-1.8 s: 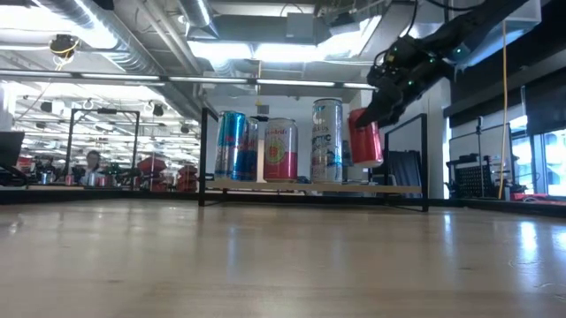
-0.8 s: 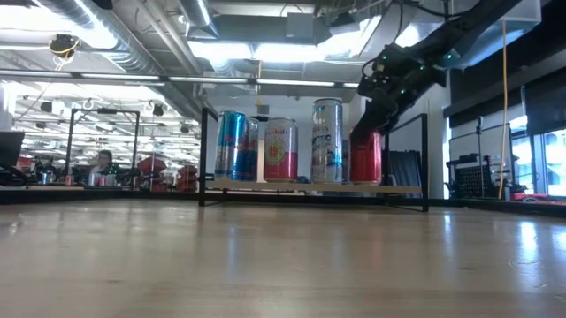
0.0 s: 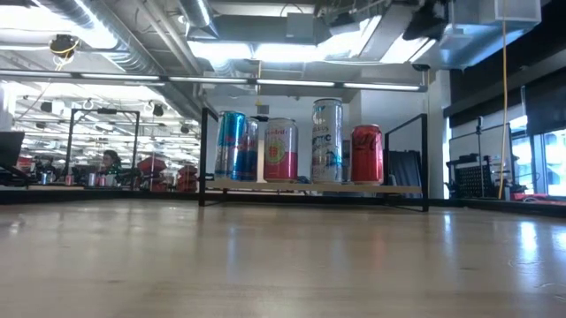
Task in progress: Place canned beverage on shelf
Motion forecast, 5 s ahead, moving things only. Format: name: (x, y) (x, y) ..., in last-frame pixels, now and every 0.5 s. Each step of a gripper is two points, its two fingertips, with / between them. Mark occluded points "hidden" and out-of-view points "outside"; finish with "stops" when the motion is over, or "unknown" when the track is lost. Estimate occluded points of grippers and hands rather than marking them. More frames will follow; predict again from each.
red Coca-Cola can: hidden hidden hidden hidden hidden hidden hidden (550, 163) (532, 151) (501, 131) (471, 111)
robot's right gripper: (404, 7)/(400, 41) outside outside outside outside outside outside (544, 96)/(518, 109) (558, 84)/(524, 110) (556, 122)/(533, 137) (521, 87)/(502, 104)

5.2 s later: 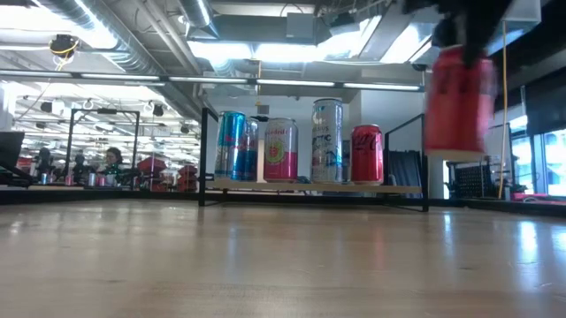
red Coca-Cola can: (459, 103) (381, 137) (368, 151) stops
robot's left gripper: outside outside outside outside outside outside outside outside (242, 19)/(245, 0) (225, 15)/(226, 13) (203, 41)/(203, 39)
robot's right gripper: (464, 72)/(453, 87) (382, 114)/(380, 115) (368, 137)/(366, 135) (371, 139)/(367, 138) (374, 140)/(367, 137) (374, 139)/(366, 136) (362, 66)/(361, 83) outside/(375, 18) outside outside (432, 59)/(432, 59)

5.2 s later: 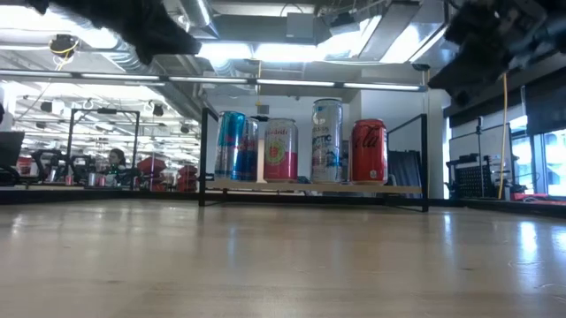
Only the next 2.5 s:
robot's left gripper: (202, 50)/(203, 49) (169, 59)/(168, 57) (148, 61)/(147, 60) (143, 70)/(142, 69) stops
robot's right gripper: (429, 84)/(429, 84) (438, 72)/(438, 72) (447, 82)/(447, 82) (444, 87)/(444, 87) stops

